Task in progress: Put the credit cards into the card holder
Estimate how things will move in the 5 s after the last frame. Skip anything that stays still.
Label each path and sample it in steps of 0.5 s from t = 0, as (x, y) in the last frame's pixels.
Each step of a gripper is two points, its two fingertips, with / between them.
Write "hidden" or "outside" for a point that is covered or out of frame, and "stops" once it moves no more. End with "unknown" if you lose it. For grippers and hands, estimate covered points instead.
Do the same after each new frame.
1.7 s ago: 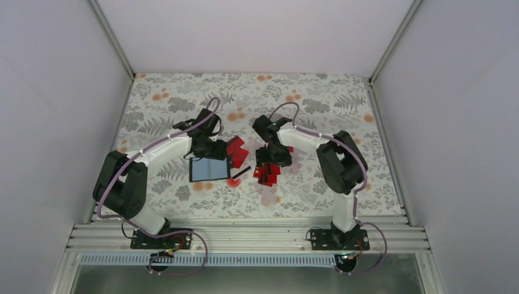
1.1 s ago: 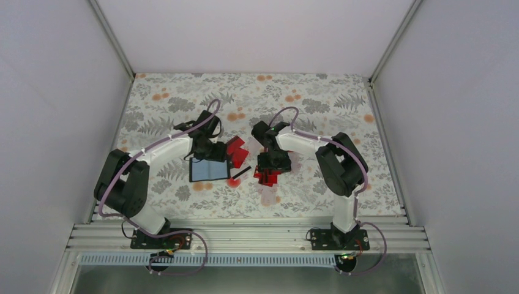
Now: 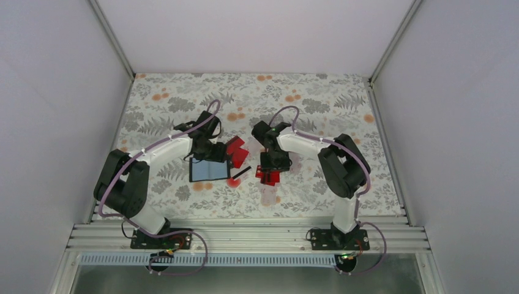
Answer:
red credit card: (266, 171) (265, 165) (260, 159) (248, 142) (239, 125) (237, 124) (236, 124) (234, 123) (218, 129) (201, 146) (198, 163)
robot's left gripper: (211, 156)/(226, 158) (213, 151)/(229, 153) (224, 141)/(239, 141) (227, 134)/(239, 130) (228, 127)/(237, 123) (230, 124)/(234, 121) (230, 125)/(233, 123) (231, 123)/(232, 123) (219, 124)/(220, 124) (195, 150)/(196, 150) (195, 161)/(196, 161)
robot's right gripper: (266, 171)/(280, 171) (266, 172)/(279, 171) (258, 171)/(271, 169) (243, 155)/(256, 154) (233, 137)/(246, 136) (232, 136)/(245, 135) (231, 137)/(244, 136) (229, 135)/(244, 134) (228, 135)/(251, 132) (226, 152)/(245, 149) (223, 155)/(238, 152)

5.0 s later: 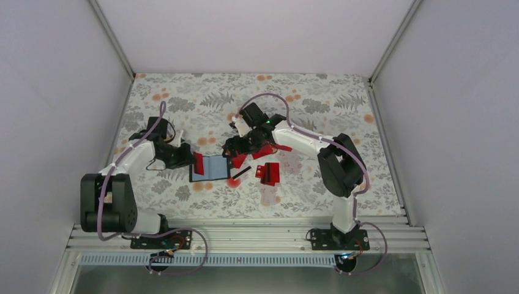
red credit card: (198, 163) (202, 164) (205, 166) (206, 166) (207, 166) (208, 166) (208, 166) (208, 166) (211, 166) (215, 165) (216, 165)
robot's left gripper: (195, 161)/(196, 161) (199, 162)/(200, 161) (202, 164)/(203, 164) (203, 165)/(204, 164) (204, 164)/(205, 164) (206, 164)/(206, 164) (205, 165)/(206, 164) (205, 164)/(206, 164) (207, 164)/(208, 164) (212, 164)/(213, 163) (213, 164)/(214, 163)
robot's right gripper: (223, 155)/(238, 153) (225, 160)/(239, 157) (225, 161)/(239, 158) (225, 164)/(239, 161) (226, 166)/(238, 163) (226, 167)/(238, 164) (226, 167)/(238, 165) (226, 168)/(238, 166) (226, 168)/(237, 166) (235, 162)/(248, 160) (235, 158)/(244, 156)

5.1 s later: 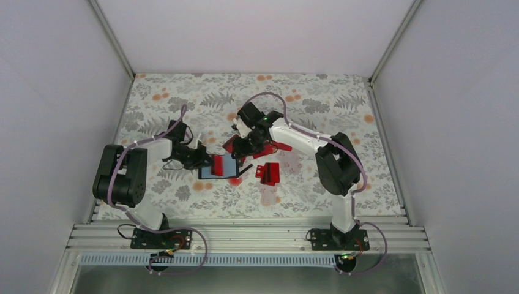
robot's right gripper: (233, 157)/(241, 155) (237, 164)/(243, 163) (240, 166)/(244, 165) (241, 165)/(243, 165) (242, 165)/(244, 165) (242, 168)/(249, 166) (237, 165)/(242, 164) stops

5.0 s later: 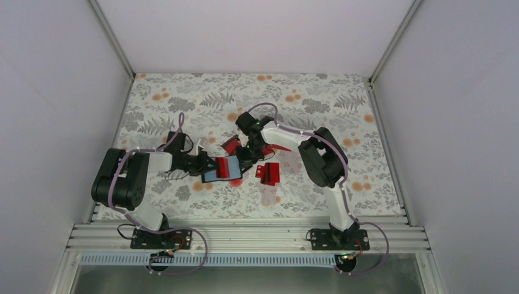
red credit card: (222, 168) (222, 168) (222, 168) (222, 168) (223, 168) (224, 167) (225, 168) (233, 166) stops
robot's left gripper: (218, 166)/(219, 166) (218, 167)/(221, 165) (216, 166)/(223, 162) (217, 164)/(227, 161) (217, 164)/(230, 159) (216, 167)/(233, 158) (218, 171)/(237, 162) (227, 167)/(242, 161) (222, 162)/(241, 157) (214, 161)/(223, 159) (219, 167)/(224, 166)
robot's right gripper: (240, 167)/(241, 167) (240, 167)/(241, 167) (240, 167)/(241, 166) (240, 167)/(241, 166) (240, 166)/(241, 166) (239, 165)/(240, 165) (238, 166)/(239, 166) (243, 167)/(244, 167) (245, 161)/(247, 161) (243, 151)/(250, 152) (236, 156)/(244, 157)

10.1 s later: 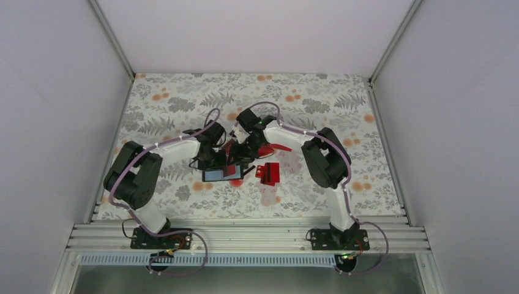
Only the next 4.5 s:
red credit card: (229, 166) hidden hidden (214, 170) stops
robot's left gripper: (218, 168)/(222, 168) (211, 168)/(215, 168) (197, 161)/(202, 160) (193, 159)/(197, 158) (195, 147)/(208, 145) (208, 142)/(223, 142) stops
robot's right gripper: (228, 164)/(235, 164) (224, 164)/(231, 164) (213, 165)/(220, 165) (204, 163)/(211, 163) (231, 151)/(243, 148) (259, 171)/(284, 167) (262, 174)/(282, 174) (264, 174)/(282, 174) stops

